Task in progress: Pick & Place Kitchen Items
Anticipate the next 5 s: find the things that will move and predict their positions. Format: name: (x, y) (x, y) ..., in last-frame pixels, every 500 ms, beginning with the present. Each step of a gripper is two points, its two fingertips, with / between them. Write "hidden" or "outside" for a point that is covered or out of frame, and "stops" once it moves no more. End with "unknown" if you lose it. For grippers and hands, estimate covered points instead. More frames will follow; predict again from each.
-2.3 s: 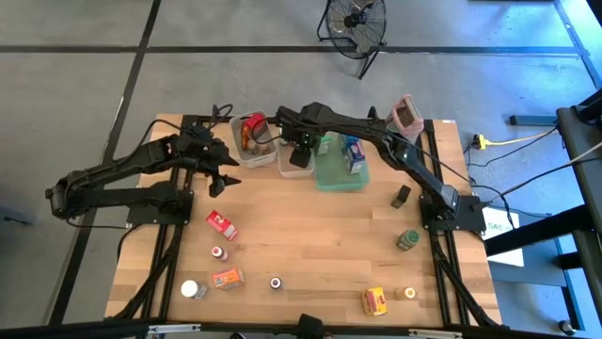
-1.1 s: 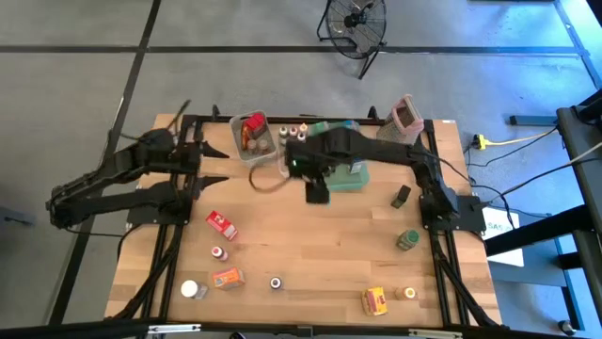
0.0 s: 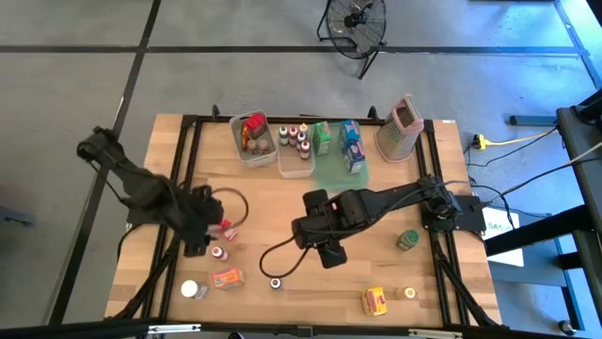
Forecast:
robot's left gripper: (220, 217)/(218, 238) (207, 261)/(202, 282) (189, 264)/(185, 285) (187, 272)/(183, 294) (191, 273)/(184, 294) (195, 280)/(186, 300) (201, 279)/(191, 298) (198, 277)/(190, 291) (198, 279)/(192, 292) (193, 283)/(189, 297) (178, 267)/(176, 282)
robot's right gripper: (316, 241)/(311, 223) (307, 248)/(302, 229) (299, 252)/(293, 233) (294, 270)/(288, 250) (291, 281)/(285, 260) (291, 280)/(285, 260) (291, 281)/(285, 260) (290, 281)/(286, 260) (290, 281)/(286, 260) (290, 281)/(286, 260) (286, 284)/(281, 263)

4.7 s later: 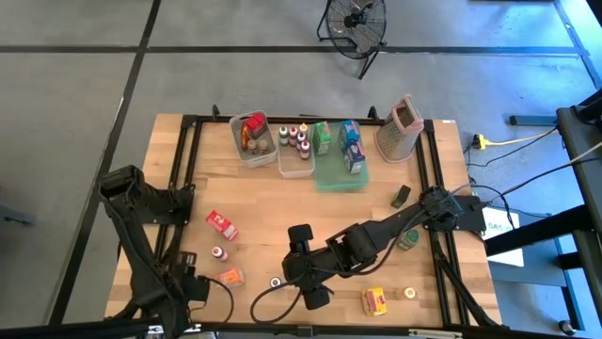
white-capped spice jar: hidden hidden hidden (200, 247) (226, 188) (227, 161) (228, 135) (230, 115) (235, 118) (238, 120) (239, 123)
robot's left gripper: (189, 279)/(185, 294) (182, 267)/(180, 282) (181, 265)/(179, 281) (194, 238)/(192, 253) (219, 175)/(218, 190) (217, 137)/(218, 151) (221, 115)/(222, 127) (223, 112)/(225, 123) (227, 116)/(231, 126) (230, 116)/(234, 126) (233, 121)/(237, 130)
robot's right gripper: (290, 281)/(285, 260) (288, 292)/(282, 271) (293, 306)/(287, 284) (293, 306)/(286, 284) (285, 293)/(279, 273) (275, 254)/(275, 236) (277, 214)/(282, 196) (309, 189)/(318, 171) (316, 186)/(325, 168) stops

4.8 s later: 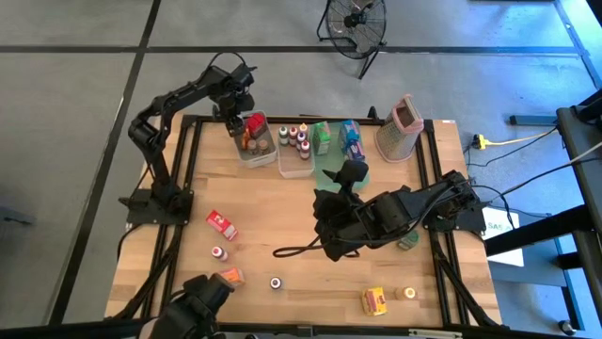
robot's left gripper: (232, 120)/(235, 129) (234, 123)/(237, 132) (234, 123)/(238, 132) (231, 121)/(235, 131) (227, 111)/(232, 122) (232, 108)/(238, 120) (239, 130)/(243, 145) (241, 145)/(243, 160) (240, 151)/(241, 167) (242, 155)/(242, 172) (244, 169)/(242, 185)
robot's right gripper: (316, 189)/(324, 171) (316, 190)/(324, 171) (316, 191)/(324, 173) (316, 190)/(323, 171) (317, 190)/(324, 172) (317, 210)/(321, 190) (311, 235)/(312, 214) (304, 243)/(302, 222) (293, 262)/(289, 242) (289, 274)/(284, 254) (275, 287)/(271, 266)

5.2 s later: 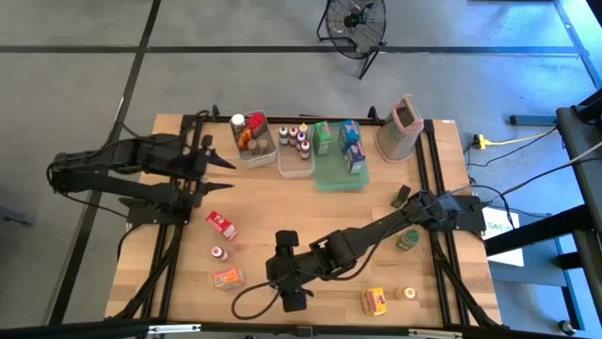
robot's left gripper: (237, 169)/(235, 186) (227, 172)/(224, 188) (228, 174)/(224, 190) (228, 174)/(224, 191) (228, 174)/(224, 191) (228, 174)/(224, 191) (228, 174)/(224, 191) (228, 174)/(224, 191) (227, 178)/(223, 194) (217, 171)/(214, 187) (215, 167)/(214, 184)
robot's right gripper: (271, 285)/(270, 265) (263, 288)/(265, 267) (263, 291)/(267, 271) (268, 287)/(272, 268) (270, 287)/(275, 269) (271, 288)/(275, 271) (272, 285)/(275, 277) (272, 281)/(275, 273) (272, 206)/(277, 200) (278, 147)/(284, 142) (277, 142)/(283, 138)

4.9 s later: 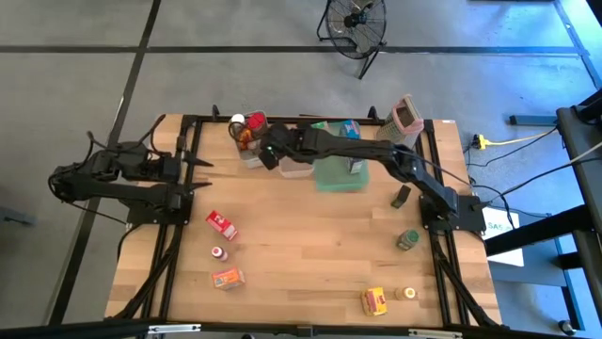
robot's right gripper: (277, 142)/(283, 138) (277, 142)/(282, 138) (277, 142)/(283, 138) (274, 142)/(283, 136) (274, 148)/(283, 138) (312, 213)/(323, 203) (322, 253)/(336, 243) (325, 264)/(339, 255) (320, 268)/(334, 258) (318, 263)/(332, 252) (318, 257)/(333, 248)

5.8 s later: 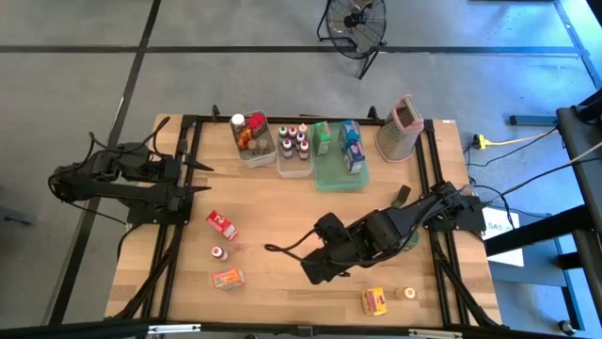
robot's right gripper: (314, 260)/(328, 249) (318, 256)/(333, 246) (311, 259)/(325, 250) (300, 263)/(314, 253) (302, 265)/(313, 251) (296, 260)/(306, 244) (290, 251)/(300, 237) (298, 251)/(315, 233) (295, 253)/(313, 232) (273, 253)/(290, 233) (317, 255)/(344, 249)

